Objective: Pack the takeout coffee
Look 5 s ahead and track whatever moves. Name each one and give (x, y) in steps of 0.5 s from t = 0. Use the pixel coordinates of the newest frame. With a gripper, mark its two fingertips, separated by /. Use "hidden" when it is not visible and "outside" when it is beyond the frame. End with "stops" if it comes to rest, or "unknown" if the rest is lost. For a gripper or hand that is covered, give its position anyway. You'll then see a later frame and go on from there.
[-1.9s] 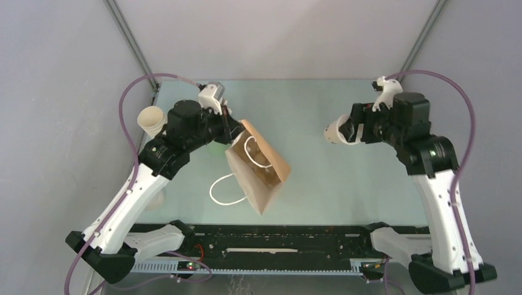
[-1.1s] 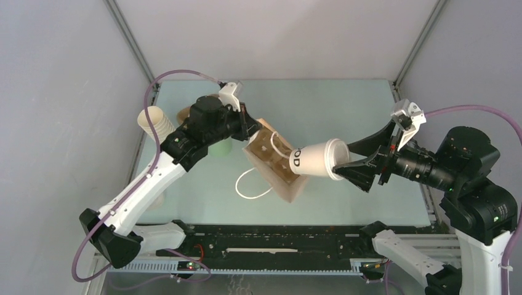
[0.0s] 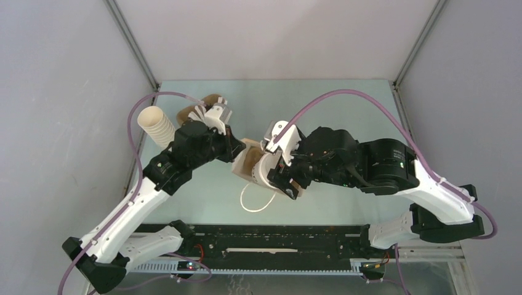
brown paper bag: (268, 169) (259, 181) (262, 185) (264, 189) (267, 187) (272, 181) (278, 165) (282, 160) (273, 174) stops
robot's left gripper: (245, 145)/(245, 145) (237, 159)/(237, 159) (237, 163)/(237, 163) (237, 169)/(237, 169) (236, 172)/(236, 172) (238, 162)/(238, 162) (255, 138)/(255, 138) (256, 141)/(256, 141) (246, 160)/(246, 160) stops
robot's right gripper: (271, 181)/(283, 154) (271, 196)/(275, 169) (264, 208)/(265, 183) (266, 213)/(266, 189) (270, 210)/(270, 187) (275, 198)/(277, 175) (297, 173)/(303, 151) (293, 170)/(298, 149) (279, 190)/(279, 167) (276, 194)/(275, 171) (267, 197)/(268, 174)

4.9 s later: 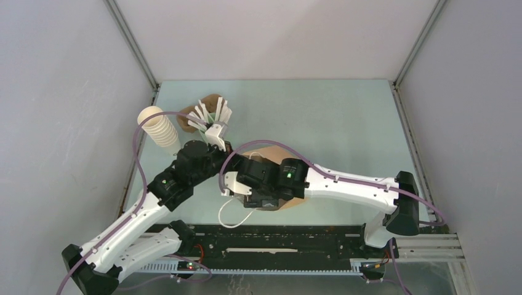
robot's right gripper: (267, 195)/(267, 173) (272, 193)/(276, 170) (273, 182)/(274, 160) (281, 183)/(281, 161) (283, 192)/(284, 169) (281, 189)/(280, 167) (285, 182)/(284, 160) (287, 177)/(287, 156) (282, 181)/(282, 160) (283, 179)/(283, 158) (283, 174)/(282, 153)

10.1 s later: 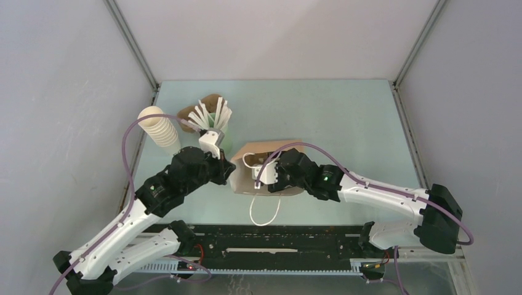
brown paper bag: (268, 168) (269, 175) (266, 179) (266, 178) (266, 179) (264, 181) (265, 179) (266, 179) (266, 175) (267, 170) (266, 170)
robot's left gripper: (235, 166)/(235, 166) (236, 172)/(236, 172) (235, 178)/(235, 178) stops
robot's right gripper: (280, 172)/(280, 152) (279, 179)/(280, 158) (277, 181)/(280, 160) (276, 179)/(279, 158) (278, 182)/(280, 158) (276, 187)/(278, 161) (270, 183)/(273, 159) (279, 177)/(282, 163) (282, 172)/(285, 158) (280, 172)/(284, 156) (277, 172)/(282, 152)

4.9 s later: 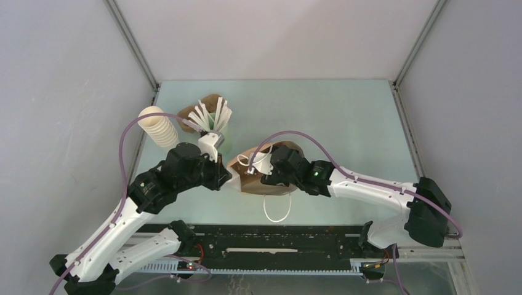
robot's left gripper: (232, 175)/(232, 175) (232, 176)/(232, 176) (233, 178)/(233, 178) (237, 172)/(237, 172) (236, 172)/(236, 172) (221, 156)/(239, 155) (177, 135)/(202, 128) (192, 110)/(209, 106) (215, 94)/(226, 91) (215, 97)/(221, 96) (214, 98)/(218, 98)
robot's right gripper: (277, 172)/(282, 153) (279, 178)/(285, 155) (276, 180)/(285, 154) (275, 184)/(284, 160) (267, 177)/(280, 153) (267, 157)/(286, 132) (295, 138)/(321, 122) (324, 149)/(351, 135) (333, 150)/(361, 138) (332, 151)/(359, 138) (329, 153)/(355, 140)

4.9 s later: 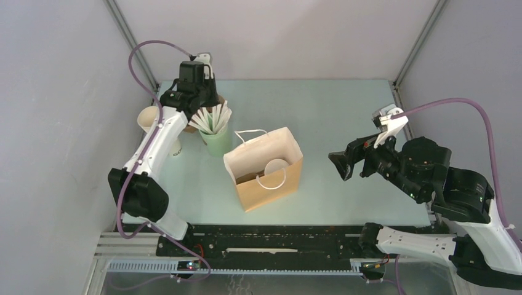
white wrapped straw: (218, 115) (218, 115) (183, 109) (173, 129) (208, 161) (230, 160) (237, 162) (244, 164) (252, 164) (268, 161) (268, 161)
robot's left gripper: (215, 98)/(217, 98) (214, 100)/(214, 100) (182, 87)/(182, 87) (162, 107)/(162, 107) (196, 133)/(196, 133) (226, 131)/(226, 131) (251, 143)/(251, 143) (258, 150)/(258, 150) (251, 147)/(259, 150) (232, 110)/(256, 117) (143, 94)/(166, 98)
robot's right gripper: (329, 153)/(355, 140) (327, 153)/(353, 140) (322, 151)/(348, 136) (308, 147)/(332, 130) (302, 143)/(327, 127) (304, 143)/(329, 128) (305, 147)/(330, 131) (308, 148)/(333, 133) (310, 151)/(334, 136) (318, 146)/(345, 134) (355, 115)/(385, 116)

